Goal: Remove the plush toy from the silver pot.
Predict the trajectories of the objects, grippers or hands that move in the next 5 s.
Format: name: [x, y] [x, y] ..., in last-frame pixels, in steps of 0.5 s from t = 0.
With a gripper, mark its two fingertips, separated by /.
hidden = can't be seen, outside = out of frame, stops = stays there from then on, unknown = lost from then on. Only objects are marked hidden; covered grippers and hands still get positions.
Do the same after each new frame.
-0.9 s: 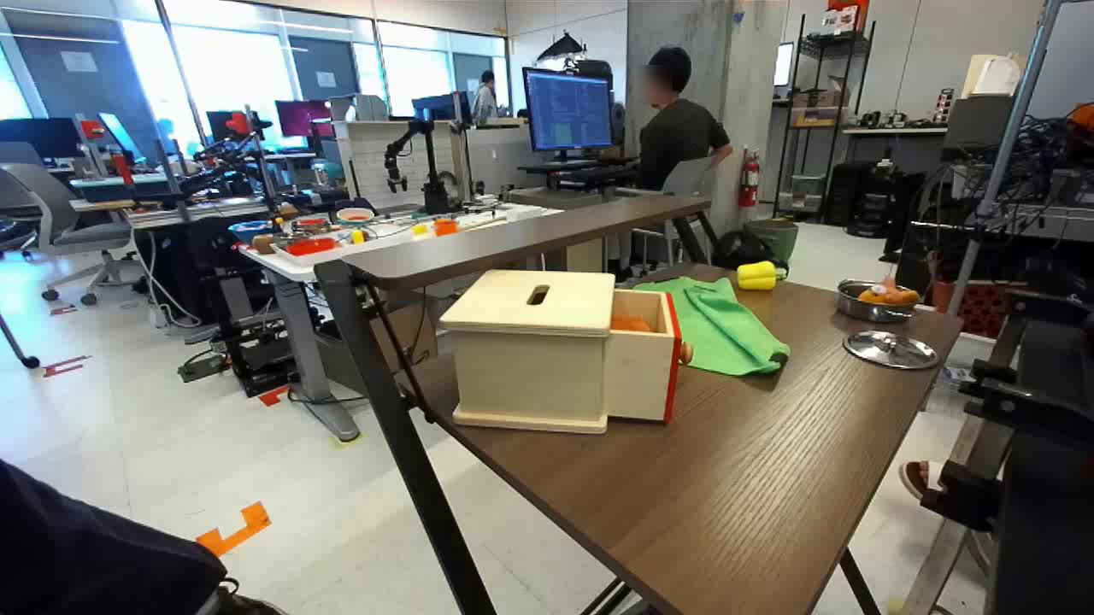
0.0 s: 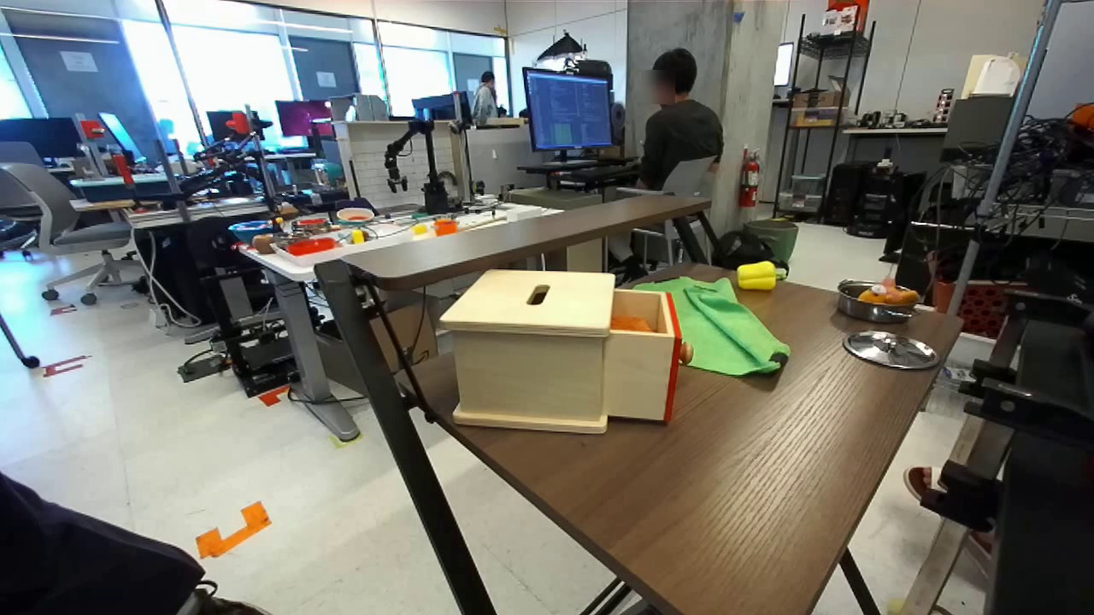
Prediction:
orange plush toy: [889, 296] [889, 296] [889, 296] [889, 296] [889, 296] [889, 296] [889, 298] [881, 299] [874, 295] [862, 270] [828, 251]
gripper: outside [1060, 89]/[1041, 90] [1007, 199]/[965, 207] [958, 238]/[909, 247] [923, 262]/[872, 272] [896, 286]/[858, 293] [902, 292]/[857, 298] [888, 300]/[872, 302] [882, 297]/[878, 297] [869, 260]/[865, 261] [833, 225]/[829, 225]

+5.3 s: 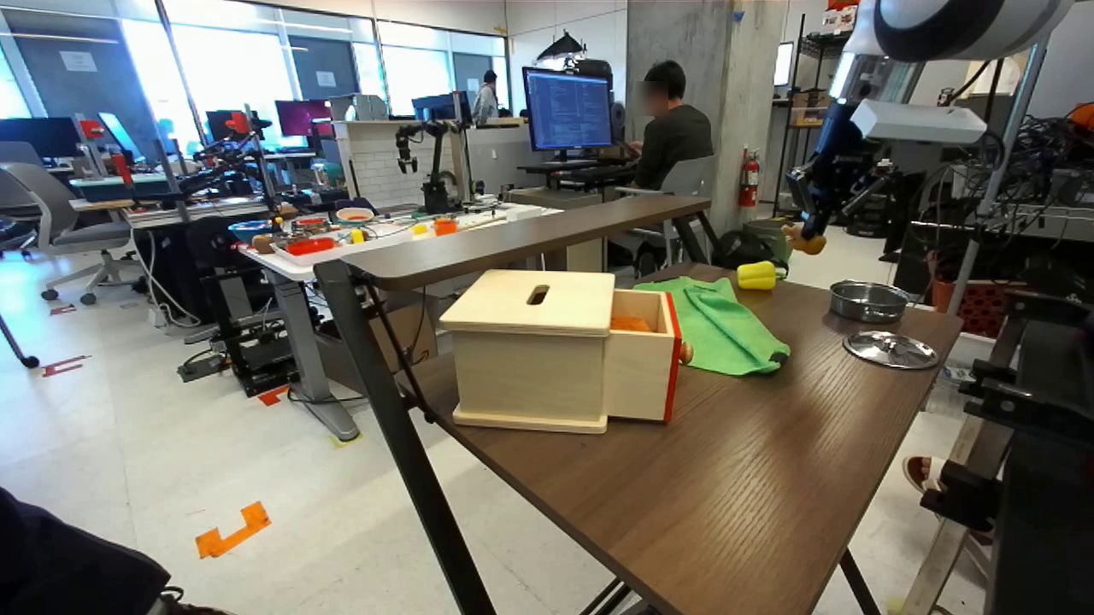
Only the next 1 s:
orange plush toy: [805, 239] [763, 276] [750, 294]
gripper: [812, 238]/[808, 238] [770, 277]/[765, 277] [771, 289]/[743, 290]

